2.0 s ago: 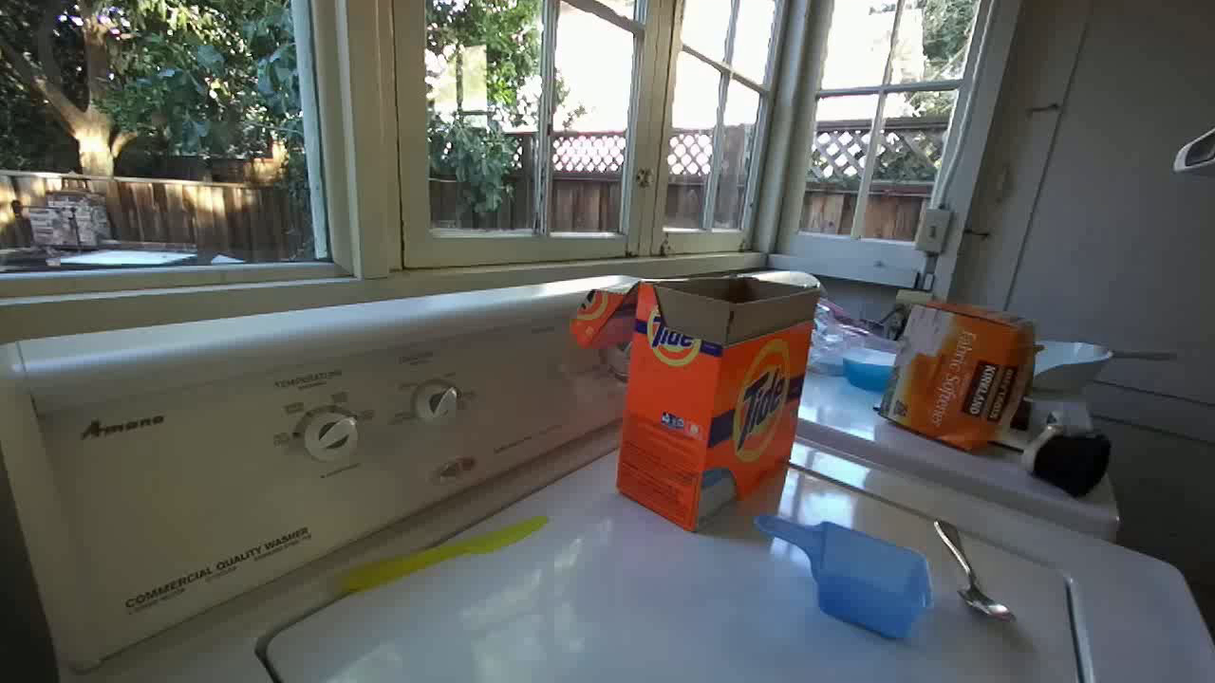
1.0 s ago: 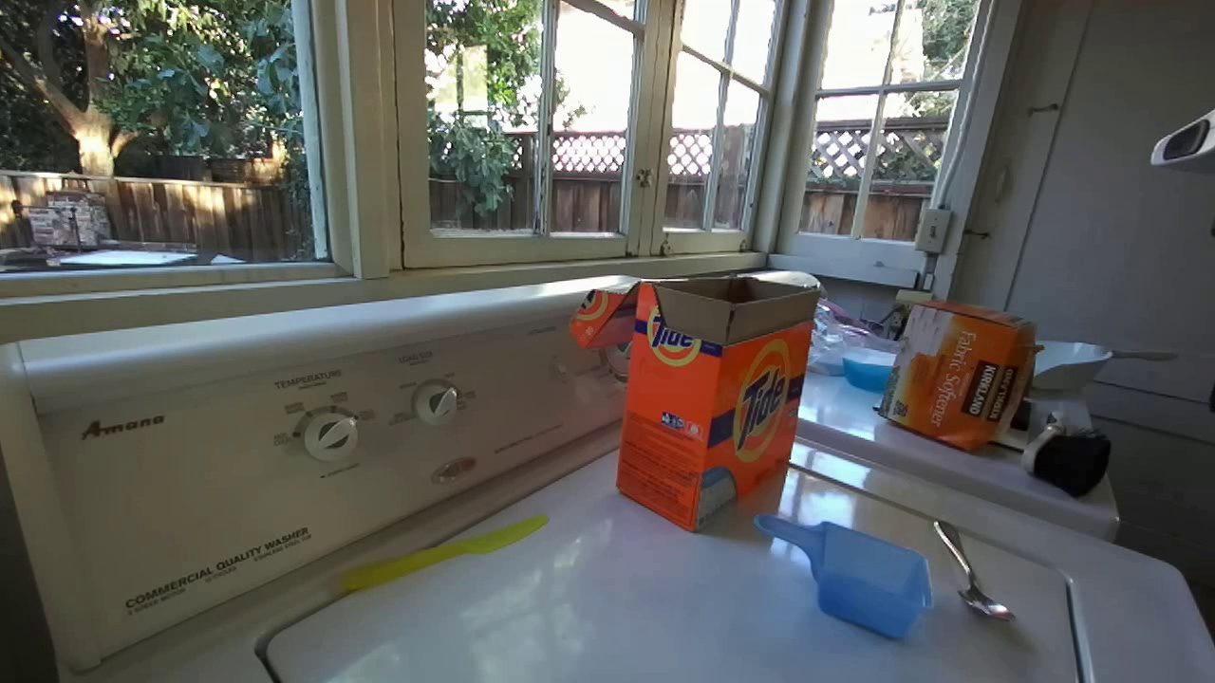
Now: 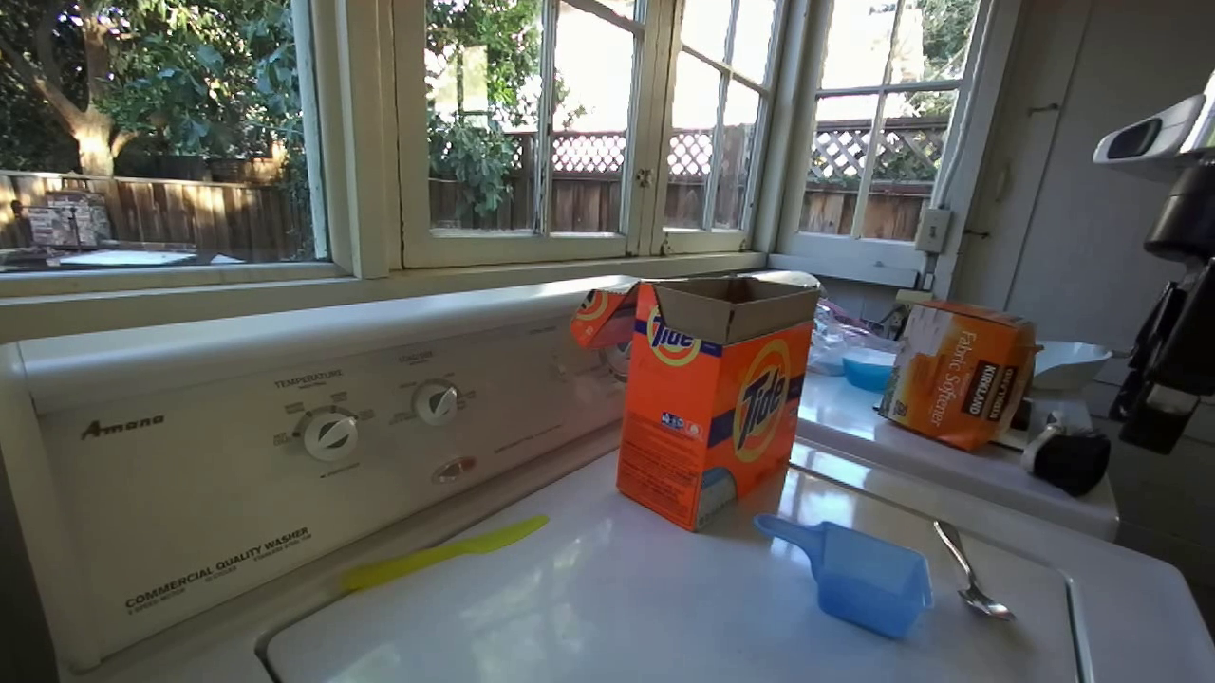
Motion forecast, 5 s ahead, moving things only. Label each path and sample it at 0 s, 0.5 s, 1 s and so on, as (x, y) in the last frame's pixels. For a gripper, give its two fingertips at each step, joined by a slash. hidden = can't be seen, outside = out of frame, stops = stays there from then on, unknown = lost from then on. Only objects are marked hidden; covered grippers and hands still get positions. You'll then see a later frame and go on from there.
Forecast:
gripper: (1125, 424)/(1141, 448) (1055, 418)/(1059, 431) (1016, 469)/(1018, 494) (986, 495)/(987, 532) (957, 491)/(951, 531) (933, 485)/(922, 528) (913, 492)/(900, 538) (897, 510)/(884, 543) (897, 524)/(881, 562) (877, 522)/(864, 544) (865, 536)/(864, 538)

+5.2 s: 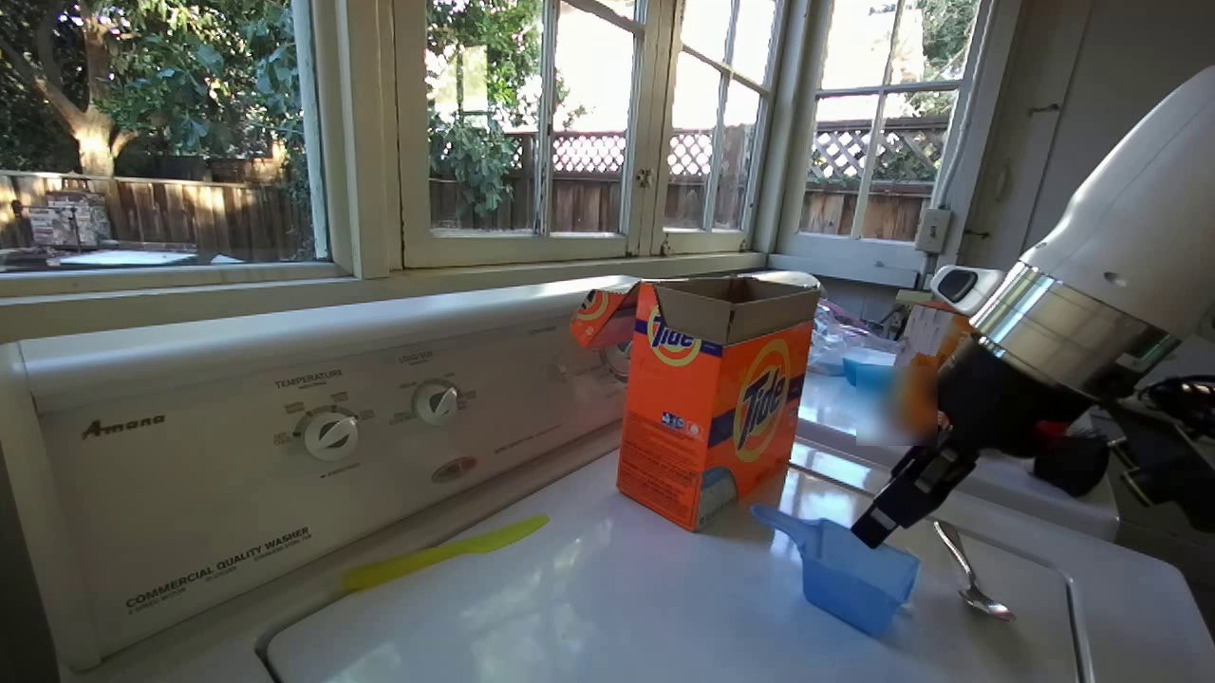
blue plastic scoop: (849, 569) (847, 569) (843, 566) (838, 522) (875, 504) (923, 493) (970, 482) (976, 477) (981, 472) (987, 471) (993, 473)
gripper: (864, 536)/(863, 538) (871, 539)/(858, 562) (861, 553)/(860, 555) (854, 515)/(853, 517) (880, 453)/(879, 455) (940, 456)/(939, 458) (983, 467)/(982, 469) (991, 463)/(990, 465) (990, 459)/(989, 462) (1003, 443)/(1003, 447) (1016, 446)/(1015, 449)

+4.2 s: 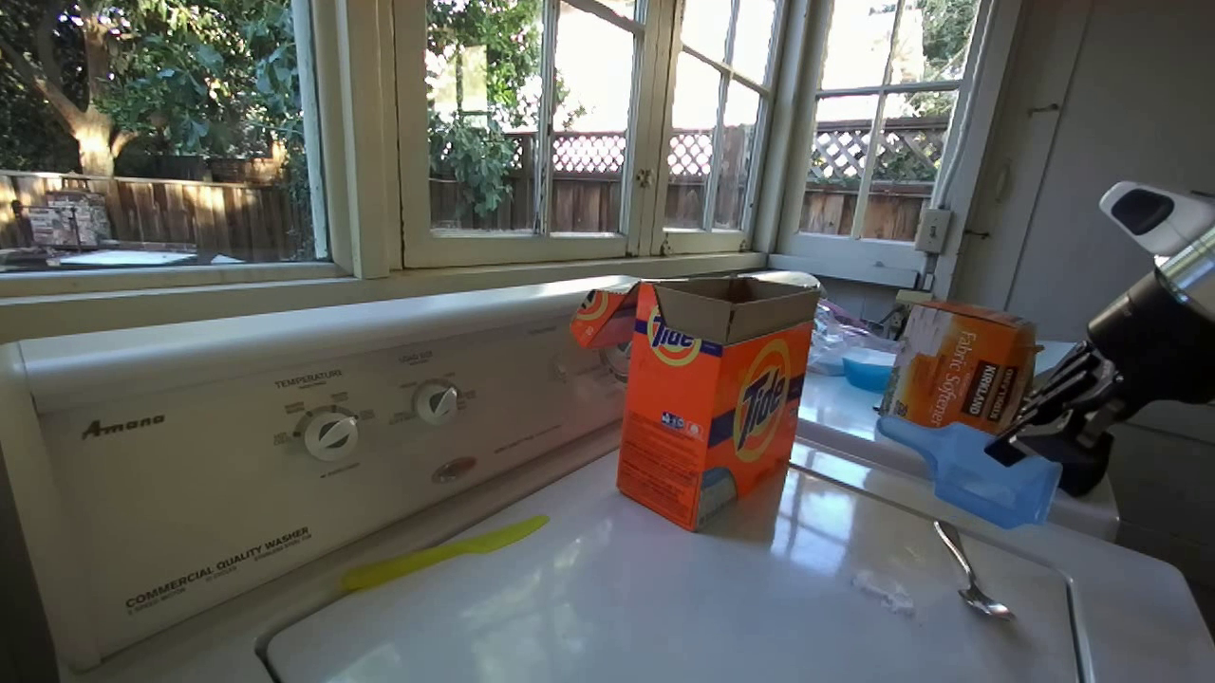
blue plastic scoop: (983, 471) (989, 472) (996, 473) (998, 476) (986, 486) (977, 492) (971, 498) (964, 510) (960, 515) (960, 516) (965, 507)
gripper: (995, 451)/(994, 454) (1009, 445)/(1008, 448) (1018, 445)/(1017, 449) (1011, 450)/(1010, 454) (1002, 456)/(1001, 460) (993, 466)/(992, 470) (989, 467)/(988, 471) stops

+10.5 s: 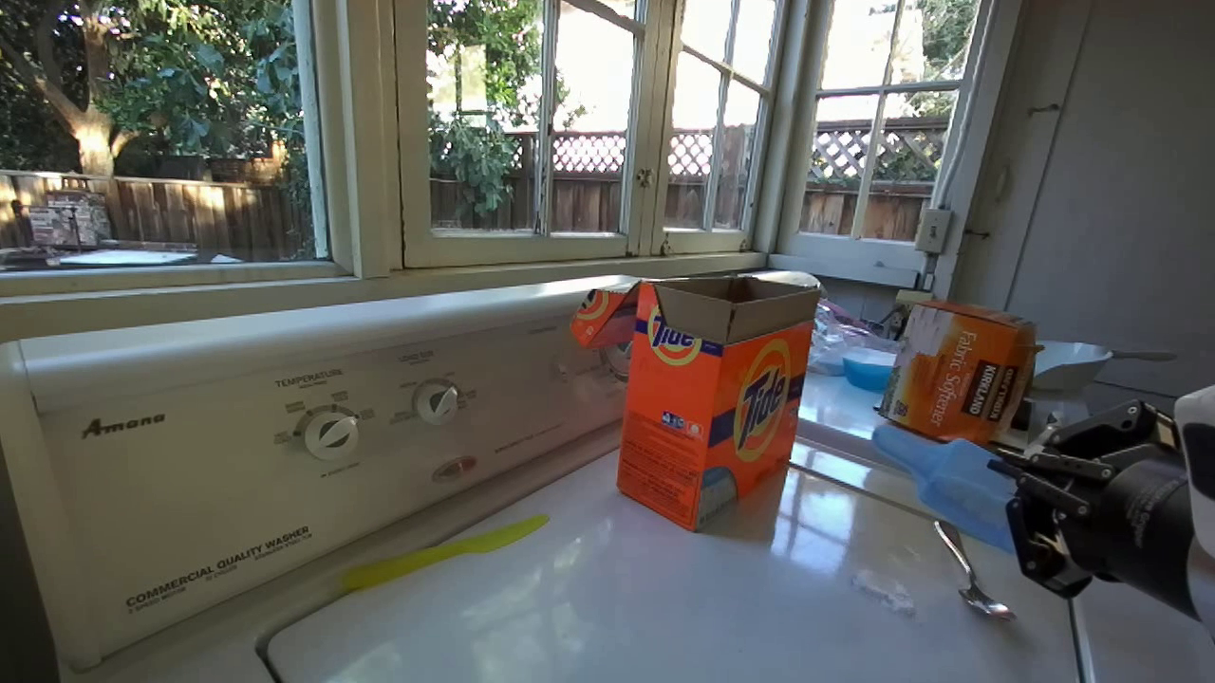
blue plastic scoop: (966, 490) (971, 493) (976, 497) (979, 494) (982, 487) (982, 491) (983, 493) (982, 488) (981, 483) (980, 477) (985, 471)
gripper: (998, 459)/(995, 464) (1003, 464)/(1001, 469) (1011, 466)/(1008, 471) (1011, 467)/(1008, 472) (1016, 456)/(1014, 461) (1019, 460)/(1016, 465) (1020, 468)/(1018, 473) (1021, 460)/(1018, 465) (1017, 457)/(1014, 462) (1018, 450)/(1015, 455) (1022, 443)/(1019, 448)

